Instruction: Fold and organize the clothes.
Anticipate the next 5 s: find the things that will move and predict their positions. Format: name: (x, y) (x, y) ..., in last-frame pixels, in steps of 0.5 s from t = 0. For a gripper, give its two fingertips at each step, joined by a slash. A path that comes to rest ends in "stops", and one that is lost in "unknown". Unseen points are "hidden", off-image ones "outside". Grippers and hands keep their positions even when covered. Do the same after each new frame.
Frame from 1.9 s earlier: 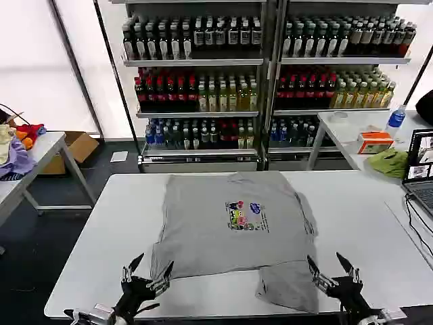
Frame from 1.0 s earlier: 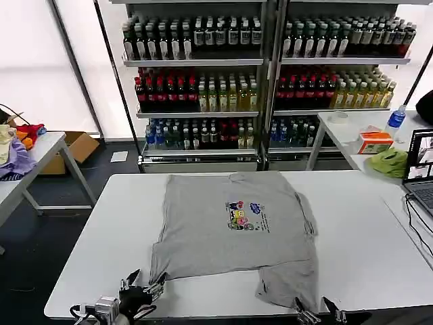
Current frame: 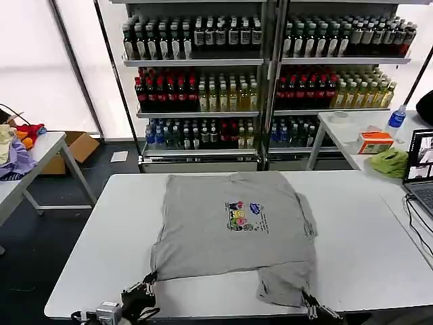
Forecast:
gray printed shirt: (236, 230) (230, 231) (232, 225) (230, 213) (230, 211) (231, 211) (231, 212) (227, 219) (222, 240) (215, 248) (215, 248)
robot's left gripper: (156, 272)/(156, 272) (146, 271)/(146, 271) (158, 242)/(158, 242) (148, 215)/(166, 215) (138, 215)/(158, 214) (159, 233)/(160, 233) (164, 242)/(165, 242) (154, 248)/(154, 248) (122, 281)/(148, 282) (107, 264)/(135, 266) (128, 225)/(150, 230)
robot's right gripper: (303, 289)/(303, 289) (300, 276)/(300, 276) (295, 226)/(295, 226) (271, 202)/(293, 203) (277, 213)/(299, 213) (294, 236)/(294, 236) (294, 237)/(294, 237) (299, 246)/(299, 246) (291, 272)/(316, 271) (287, 237)/(311, 233) (264, 197)/(284, 193)

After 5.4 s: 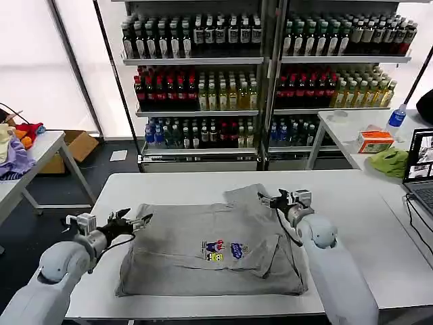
gray printed shirt: (215, 248) (215, 248) (215, 248) (215, 247) (212, 246) (209, 251) (211, 262) (211, 264) (211, 264) (212, 264) (199, 262)
robot's left gripper: (134, 207)/(153, 211) (140, 204)/(158, 206) (150, 209)/(150, 209) (153, 206)/(153, 206) (140, 193)/(140, 193) (125, 221)/(125, 221) (105, 249)/(129, 252) (111, 255)/(135, 254) (136, 259)/(136, 259) (144, 262)/(144, 262) (126, 249)/(126, 248)
robot's right gripper: (256, 189)/(274, 185) (257, 191)/(260, 190) (256, 193)/(256, 193) (255, 188)/(255, 188) (268, 181)/(268, 181) (279, 224)/(279, 224) (278, 245)/(301, 243) (286, 243)/(310, 239) stops

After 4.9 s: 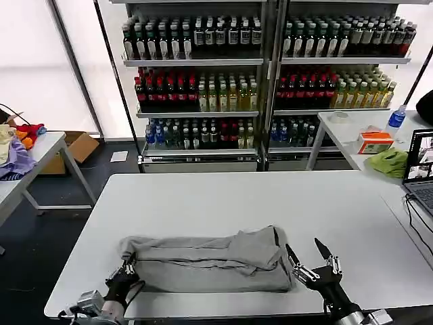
gray printed shirt: (208, 263) (161, 259) (156, 258) (173, 259) (179, 260) (180, 261) (181, 261) (181, 261) (179, 260) (166, 258) (127, 248)
robot's left gripper: (134, 252)/(134, 252) (71, 237)/(72, 237) (111, 225)/(111, 225) (176, 242)/(177, 242) (191, 242)/(213, 244) (186, 233)/(209, 236) (143, 239)/(167, 241) (144, 255)/(148, 255) (148, 258)/(148, 258) (134, 250)/(134, 250) (52, 227)/(52, 227)
robot's right gripper: (287, 241)/(311, 236) (287, 240)/(311, 235) (283, 244)/(308, 239) (282, 246)/(307, 241) (279, 248)/(304, 243) (277, 247)/(301, 241) (278, 247)/(302, 241) (279, 248)/(303, 243) stops

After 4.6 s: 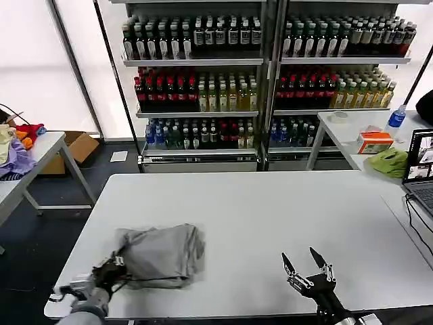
gray printed shirt: (160, 257) (122, 246) (96, 237) (146, 237) (183, 242) (189, 245) (195, 246) (218, 247) (239, 246) stops
robot's left gripper: (125, 247)/(125, 247) (46, 222)/(46, 222) (100, 213)/(100, 213) (175, 221)/(181, 219) (209, 220)/(226, 211) (178, 209)/(194, 200) (155, 202)/(172, 192) (149, 200)/(165, 190) (149, 202)/(166, 192) (134, 206)/(157, 203) (131, 217)/(158, 221)
robot's right gripper: (282, 250)/(306, 245) (282, 250)/(305, 245) (283, 250)/(307, 245) (278, 250)/(302, 246) (260, 242)/(283, 242) (229, 238)/(229, 238) (215, 244)/(215, 244) (242, 239)/(254, 240) (277, 235)/(299, 235) (292, 226)/(316, 223) (311, 232)/(337, 228)

